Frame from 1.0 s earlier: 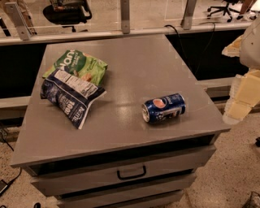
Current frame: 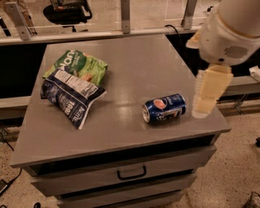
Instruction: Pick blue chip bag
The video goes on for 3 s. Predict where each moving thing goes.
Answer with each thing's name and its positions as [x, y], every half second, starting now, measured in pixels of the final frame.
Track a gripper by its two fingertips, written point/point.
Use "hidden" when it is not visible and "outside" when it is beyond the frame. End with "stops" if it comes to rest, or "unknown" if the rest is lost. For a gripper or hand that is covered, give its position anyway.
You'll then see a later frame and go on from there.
blue chip bag: [71, 96] [71, 96] [71, 96] [71, 97] [71, 98] [71, 100] [70, 102]
robot gripper: [199, 115]/[188, 45] [144, 103]/[127, 36] [107, 99]/[89, 39] [84, 100]/[68, 47] [77, 109]/[67, 63] [73, 114]/[68, 78] [74, 115]/[71, 94]

